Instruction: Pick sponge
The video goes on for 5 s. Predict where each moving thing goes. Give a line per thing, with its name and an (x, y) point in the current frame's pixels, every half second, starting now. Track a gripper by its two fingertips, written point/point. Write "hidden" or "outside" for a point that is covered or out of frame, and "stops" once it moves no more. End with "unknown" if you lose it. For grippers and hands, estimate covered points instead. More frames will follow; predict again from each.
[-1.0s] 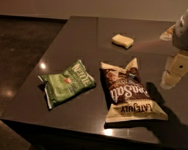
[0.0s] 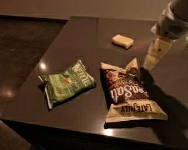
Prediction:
robot gripper: (147, 68)/(152, 30) (141, 63)/(149, 31) (134, 58)/(146, 31) (129, 53)/(143, 31) (126, 50)/(141, 31) (123, 47)/(139, 31) (120, 46)/(137, 32) (120, 46)/(136, 33) (119, 46)/(134, 34) (118, 47)/(133, 36) (119, 46)/(131, 37)

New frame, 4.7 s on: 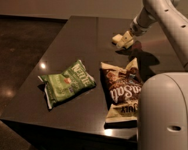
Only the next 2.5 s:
yellow sponge: (123, 41) (122, 40) (121, 38) (120, 36) (117, 31) (113, 27)
robot gripper: (118, 47)/(132, 37) (120, 45)/(130, 37) (121, 42)/(128, 37) (122, 39)/(126, 35) (120, 34)/(124, 30) (116, 30)/(121, 26)

